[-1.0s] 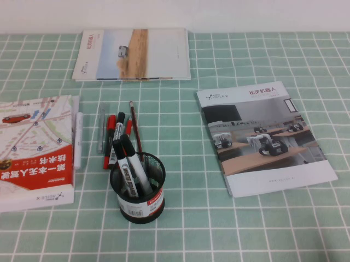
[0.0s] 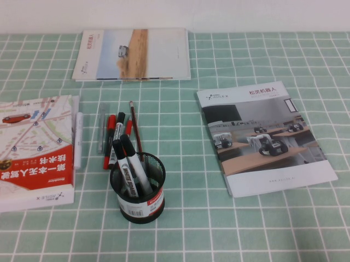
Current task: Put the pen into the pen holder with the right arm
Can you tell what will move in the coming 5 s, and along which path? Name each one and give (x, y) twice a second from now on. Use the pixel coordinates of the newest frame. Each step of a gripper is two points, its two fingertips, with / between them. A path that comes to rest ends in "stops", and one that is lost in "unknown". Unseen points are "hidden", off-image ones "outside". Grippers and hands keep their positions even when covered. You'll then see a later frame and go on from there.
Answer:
red pencil with eraser: (137, 136) (137, 136) (137, 136) (137, 136) (137, 136) (137, 136) (141, 136) (148, 133) (168, 117) (193, 96) (183, 99)
robot's right gripper: outside outside outside (231, 132)/(231, 132) (159, 109)/(159, 109) (139, 119)/(152, 116) (135, 126)/(146, 122) (144, 126)/(146, 125) (155, 126)/(156, 125) (175, 70)/(176, 70) (210, 103)/(211, 102)

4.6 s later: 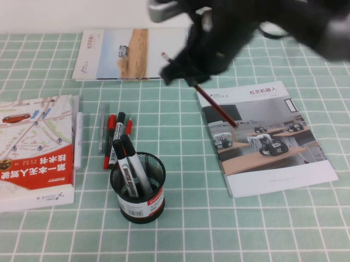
red pencil with eraser: (200, 91) (177, 102) (154, 114) (120, 132) (125, 146) (132, 157) (130, 164) stops
robot's right gripper: (191, 74)/(193, 74) (203, 115)/(205, 114) (151, 110)/(153, 109) (120, 130)/(121, 129) (124, 141)/(125, 140) (132, 153)/(142, 143) (136, 162)/(145, 153) (240, 175)/(241, 175) (292, 200)/(292, 200) outside outside

